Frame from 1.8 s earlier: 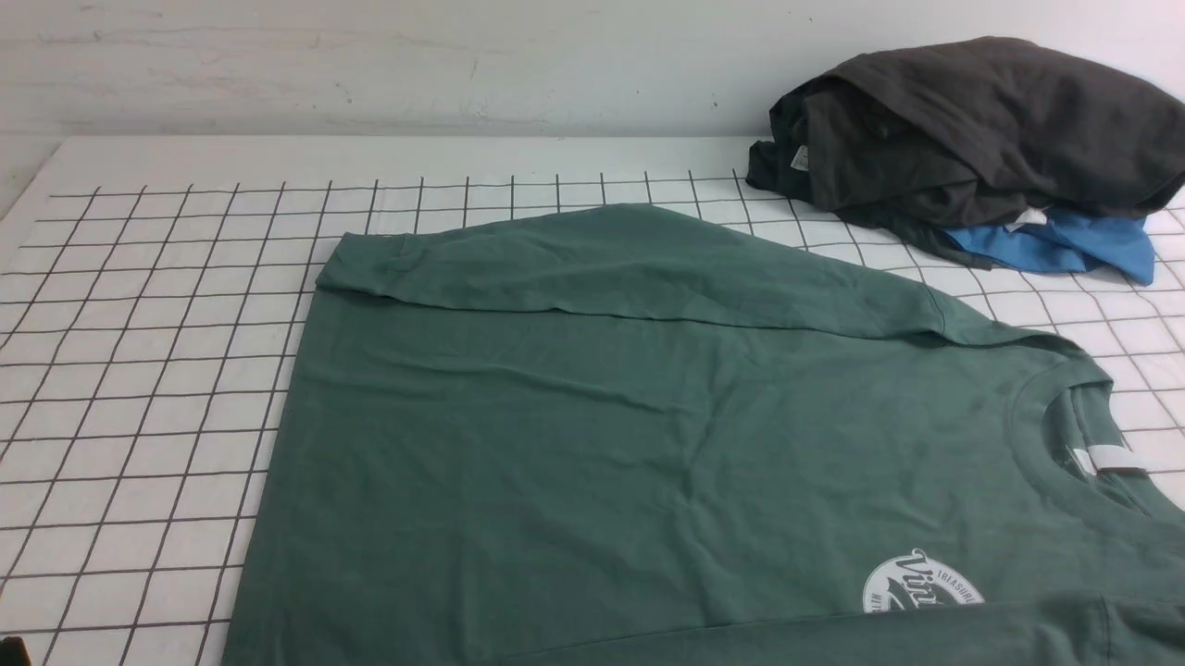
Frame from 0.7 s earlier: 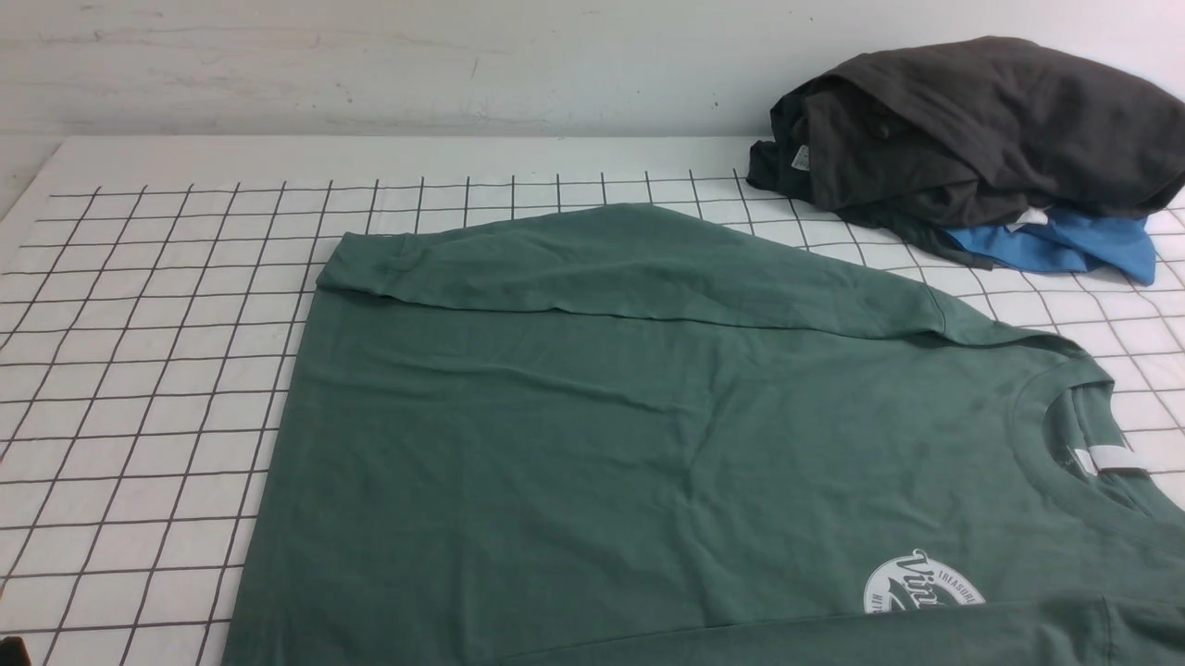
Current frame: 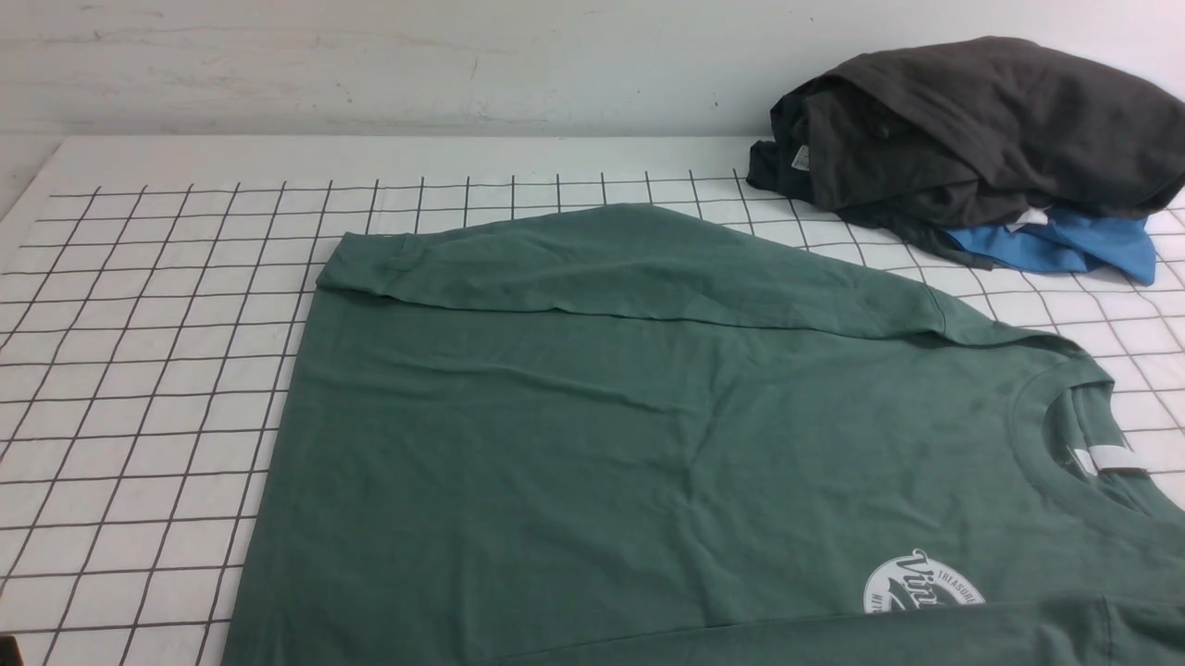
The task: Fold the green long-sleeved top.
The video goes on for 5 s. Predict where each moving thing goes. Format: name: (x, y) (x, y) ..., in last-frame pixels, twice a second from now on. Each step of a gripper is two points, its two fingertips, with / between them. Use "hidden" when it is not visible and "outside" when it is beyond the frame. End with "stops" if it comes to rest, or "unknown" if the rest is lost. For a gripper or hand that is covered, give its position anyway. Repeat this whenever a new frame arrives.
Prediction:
robot's left gripper: (3, 663)/(3, 663) (81, 619)/(81, 619) (31, 564)/(31, 564) outside outside outside outside (359, 491)/(362, 495) (344, 390)/(350, 395) (302, 344)/(353, 366) (315, 244)/(370, 251)
robot's right gripper: outside outside outside (1123, 398)/(1123, 398) (1025, 645)/(1025, 645) (1021, 627)/(1021, 627) (1020, 624)/(1020, 624) (1022, 624)/(1022, 624) (1036, 618)/(1036, 618) (1050, 528)/(1050, 528) (972, 392)/(972, 392)

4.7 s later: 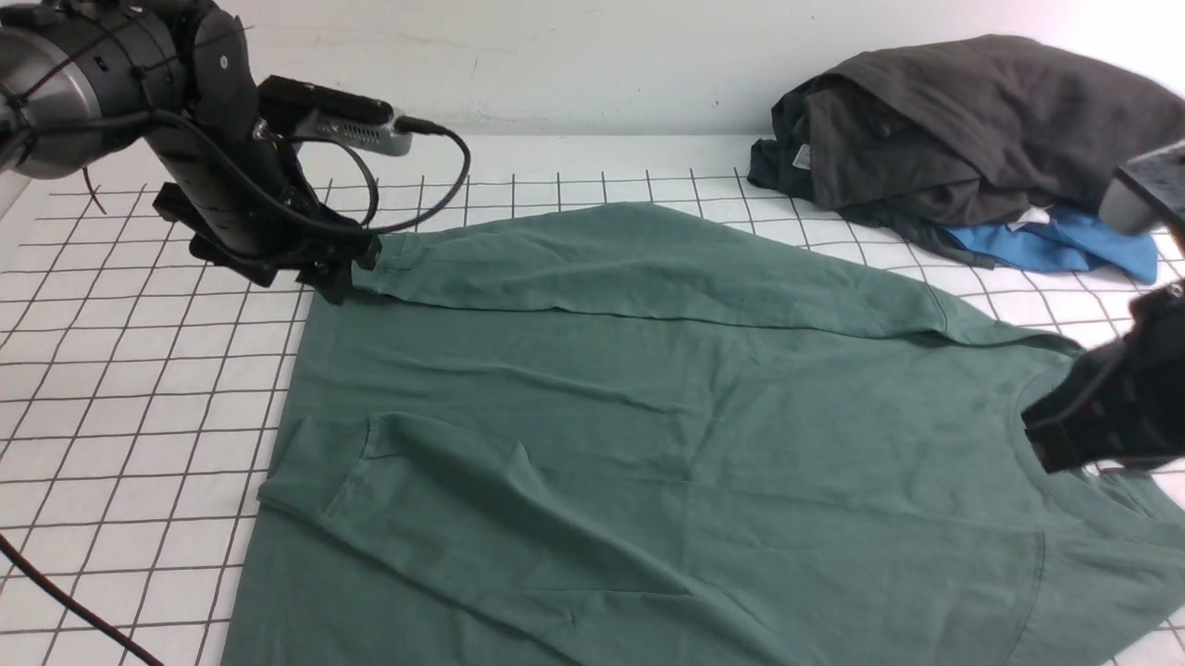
green long-sleeved top: (678, 466) (678, 466) (678, 466) (678, 466) (678, 466) (676, 468) (677, 480) (678, 490) stops
robot's left gripper: (280, 282)/(340, 299) (334, 255)/(386, 262) (366, 291)/(408, 314) (368, 268)/(409, 290) (390, 284)/(392, 285) (381, 271)/(382, 271) (358, 374)/(360, 374) (304, 503)/(306, 505) (276, 479)/(332, 514) outside outside
robot's right gripper: (1044, 440)/(1044, 440) (961, 402)/(961, 402) (960, 404)/(960, 404) (955, 411)/(955, 411) (954, 411)/(954, 411) (954, 414)/(954, 414) (1028, 414)/(1028, 414) (1051, 441)/(1051, 441) (1016, 602)/(1016, 602) outside outside

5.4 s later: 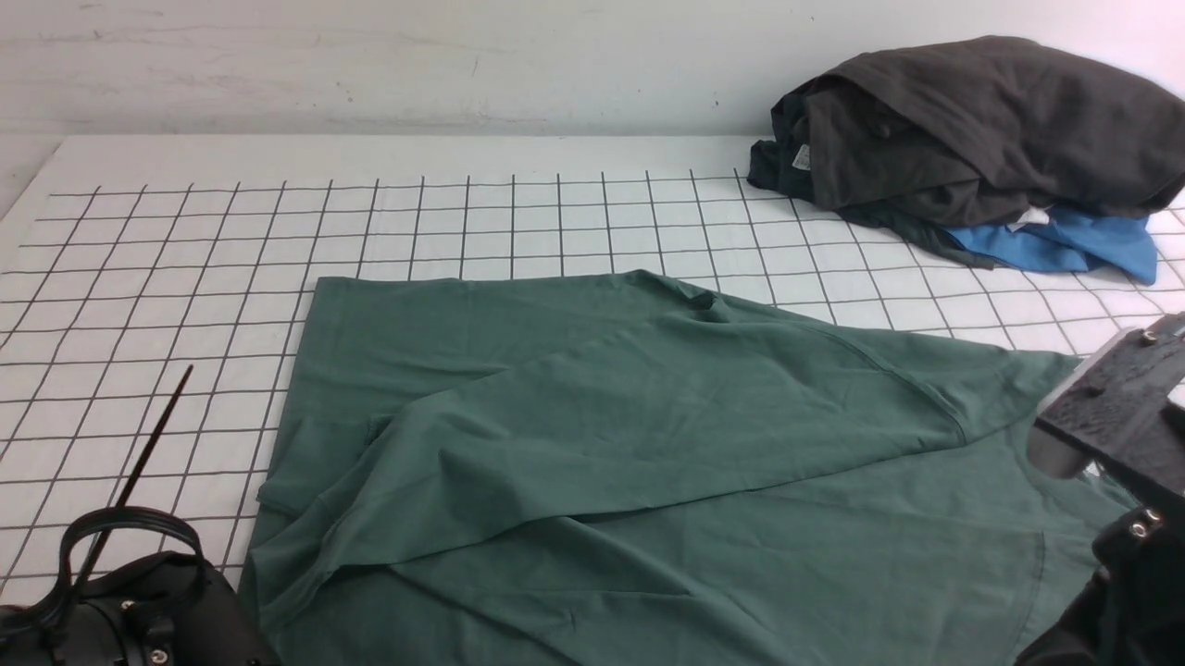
robot's right gripper: outside outside outside outside/(1064, 664) outside/(1020, 617) outside/(975, 657) outside/(1004, 631) outside/(985, 633) outside/(978, 632) outside/(1005, 609) outside/(1024, 645)

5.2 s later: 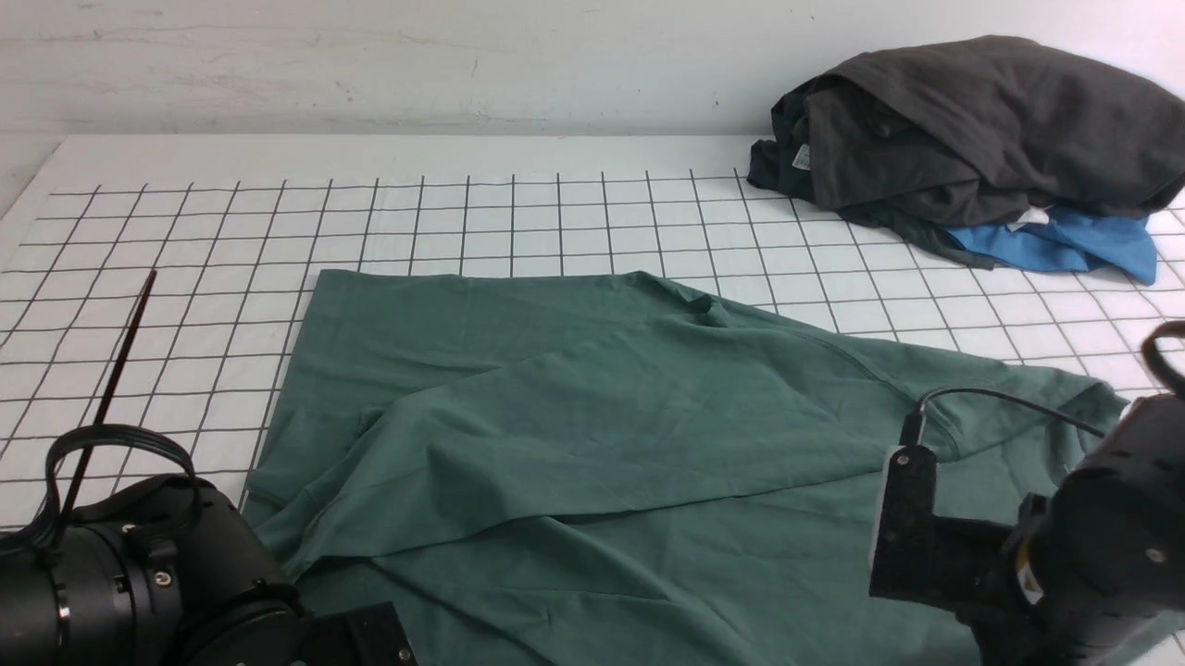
green long-sleeved top: (674, 488) (674, 488) (674, 488) (674, 487) (639, 447) (645, 415) (652, 387) (655, 377) (661, 377) stops
robot's left gripper: outside outside outside outside (224, 574)/(225, 577) (285, 280)/(287, 283) (340, 250)/(342, 253) (347, 262)/(351, 266) (308, 207)/(347, 236) (341, 219)/(351, 223) (363, 224)/(363, 224)
robot's right gripper: outside/(1001, 634) outside/(1004, 650) outside/(977, 651) outside (942, 488)/(943, 484) (931, 337)/(932, 334) (882, 309)/(883, 307) (861, 303)/(864, 299) (859, 243)/(892, 217) (730, 345)/(731, 344) (785, 233)/(785, 233)

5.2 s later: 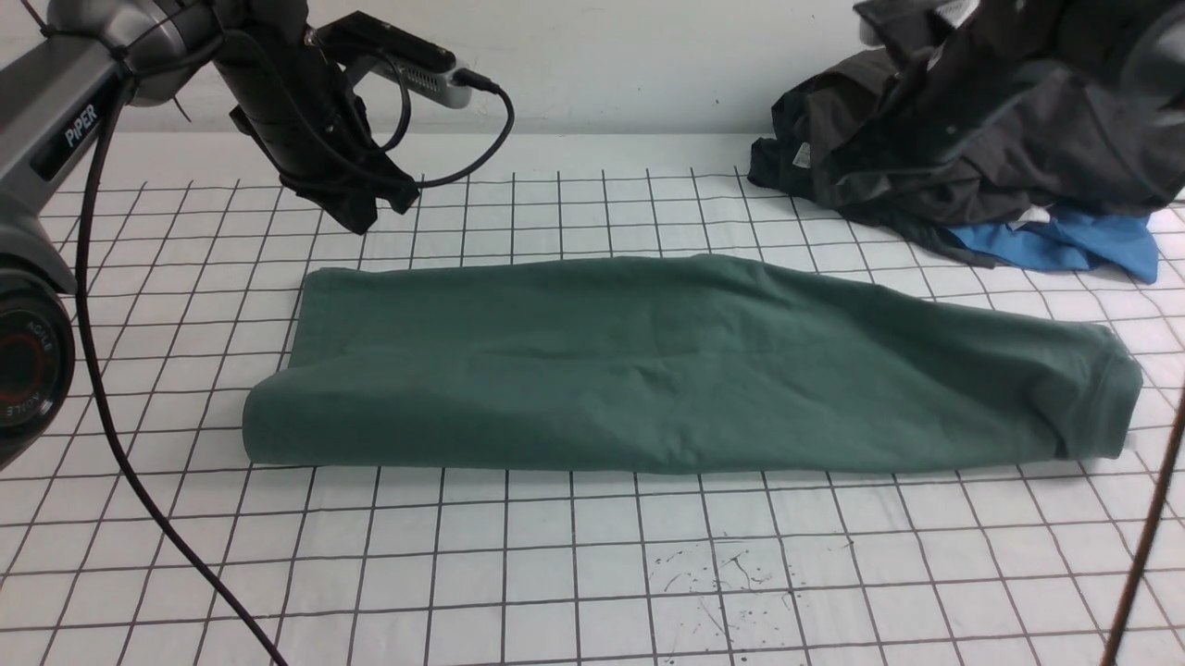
green long-sleeved top: (665, 372) (663, 372) (661, 372) (659, 372) (655, 372) (742, 348) (778, 336) (639, 365) (620, 378) (613, 379) (611, 380)
robot's left gripper: (364, 224)/(364, 224) (465, 243)/(465, 243) (470, 244)/(470, 244) (471, 244)/(471, 244) (472, 244)/(472, 244) (455, 215)/(455, 215) outside outside outside outside outside
robot's right gripper: (858, 191)/(858, 191) (972, 403)/(972, 403) (1144, 373)/(1146, 373) (1104, 378)/(1181, 389) (1029, 404)/(1095, 409) (1114, 374)/(1126, 373) (1006, 113)/(1019, 109) (581, 268)/(592, 264) (478, 307)/(492, 306) (459, 298)/(516, 291) (481, 420)/(482, 420)

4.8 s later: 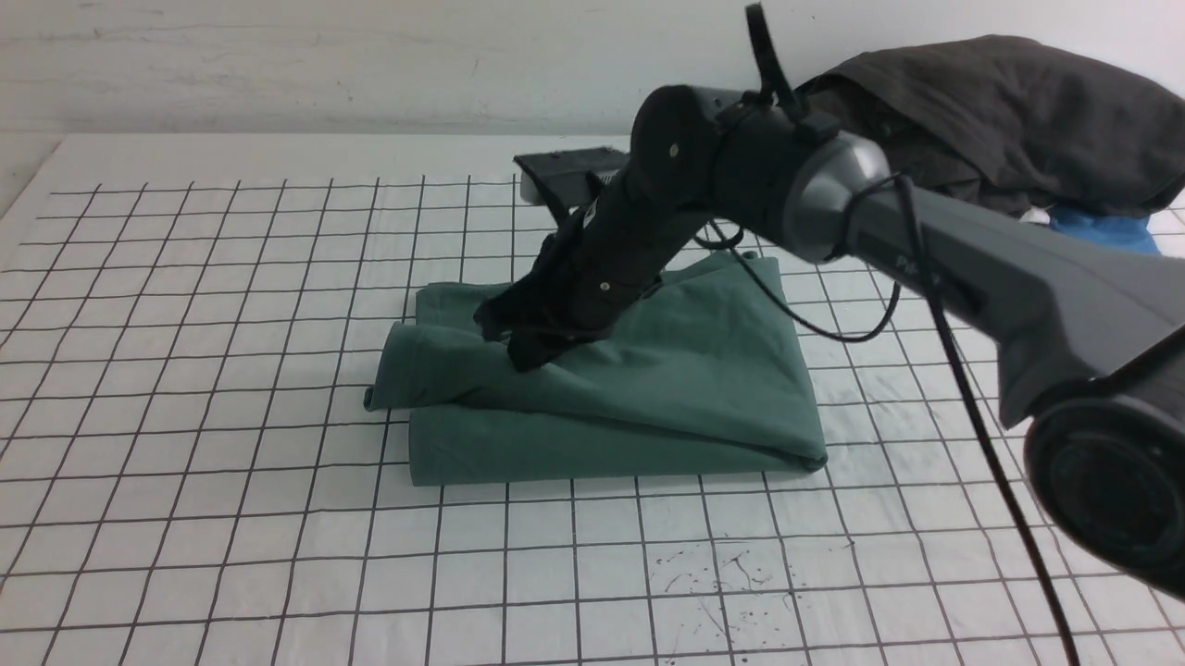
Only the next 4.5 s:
robot's right gripper: (509, 361)/(521, 358) (480, 446)/(480, 446) (658, 221)/(658, 221) (1007, 248)/(1007, 248) outside outside outside outside outside outside

